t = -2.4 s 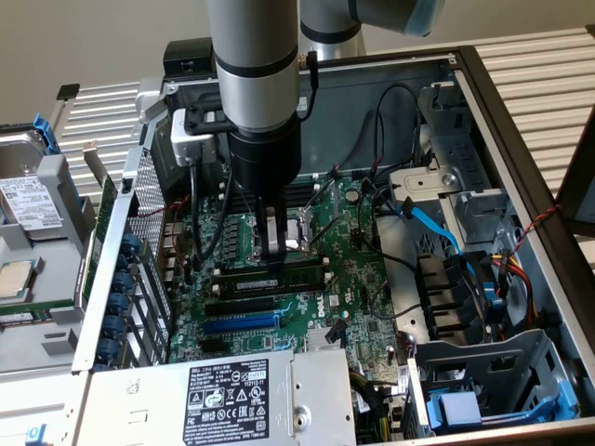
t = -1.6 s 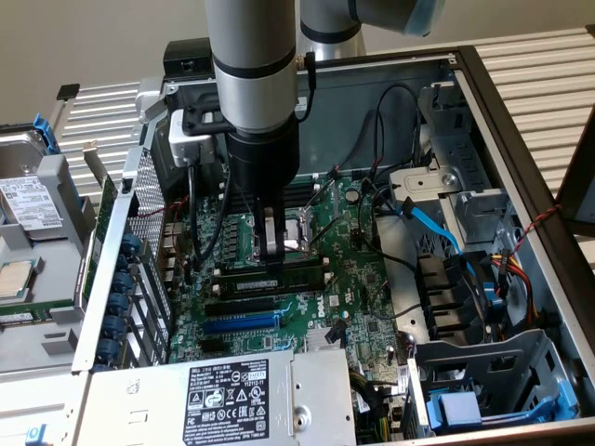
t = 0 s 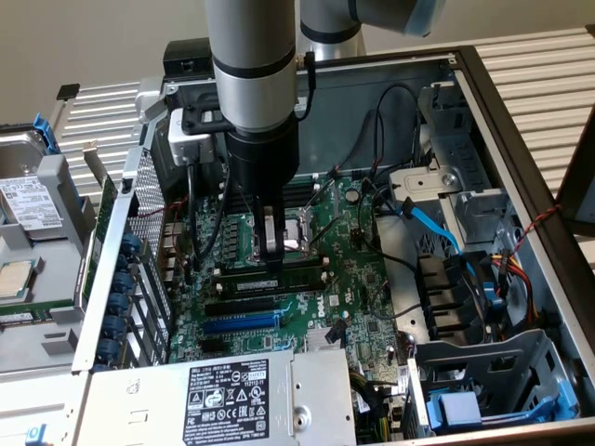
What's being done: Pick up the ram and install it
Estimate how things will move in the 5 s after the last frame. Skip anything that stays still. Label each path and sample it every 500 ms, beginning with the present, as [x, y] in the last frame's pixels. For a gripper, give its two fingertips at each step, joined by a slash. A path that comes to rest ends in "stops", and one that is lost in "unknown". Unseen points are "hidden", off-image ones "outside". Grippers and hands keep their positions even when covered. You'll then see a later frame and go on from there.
black robot gripper: [274, 274]/[274, 270] [274, 269]/[274, 265] [273, 264]/[273, 260] [273, 259]/[273, 255] [272, 254]/[272, 250] stops

